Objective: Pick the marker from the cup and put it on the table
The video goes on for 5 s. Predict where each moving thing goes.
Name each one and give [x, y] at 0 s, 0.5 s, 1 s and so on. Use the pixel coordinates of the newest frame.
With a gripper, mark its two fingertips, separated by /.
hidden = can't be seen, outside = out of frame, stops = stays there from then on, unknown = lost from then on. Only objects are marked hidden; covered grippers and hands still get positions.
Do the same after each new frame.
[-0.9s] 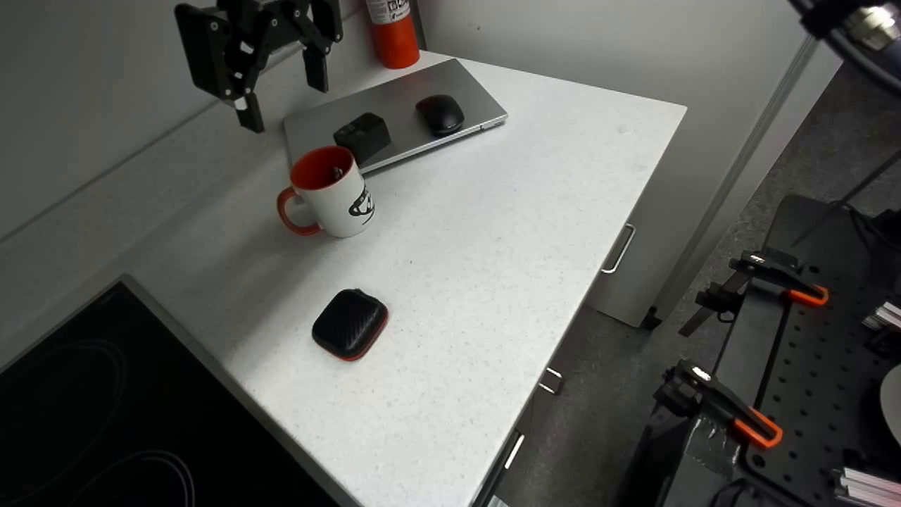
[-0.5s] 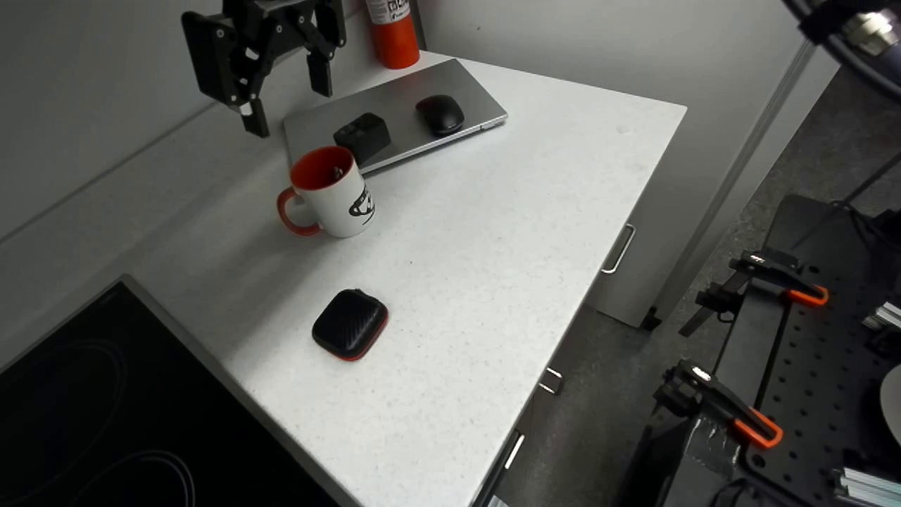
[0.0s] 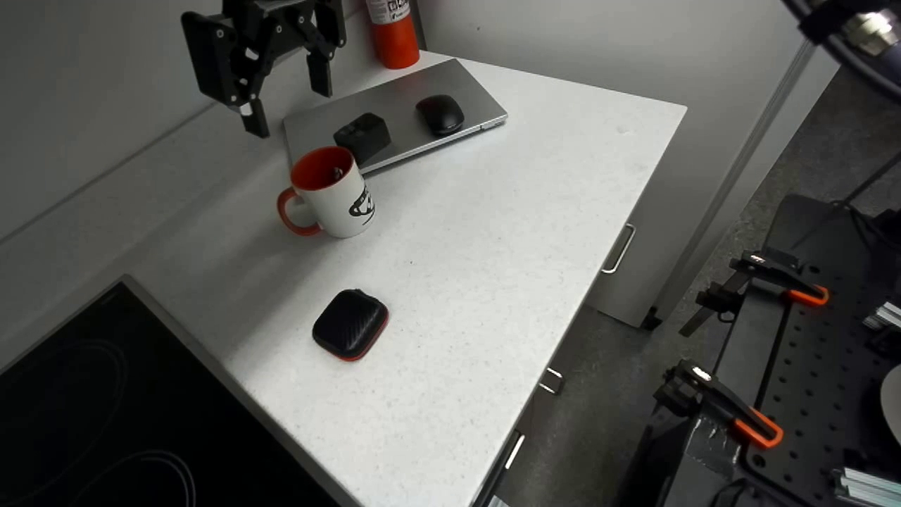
black pen: [335, 196] [335, 196] [335, 196] [334, 195] [333, 189] [362, 160] [391, 130] [427, 147] [449, 174] [455, 189] [455, 190]
gripper: [320, 91]/[260, 129] [358, 132]/[309, 173] [361, 149]/[319, 182] [344, 171]/[330, 181] [335, 165]/[332, 167] [343, 120]/[339, 123] [404, 116]/[400, 118] [455, 135]/[452, 137] [477, 182]/[475, 184] [503, 178]/[483, 195] [515, 150]/[472, 183]

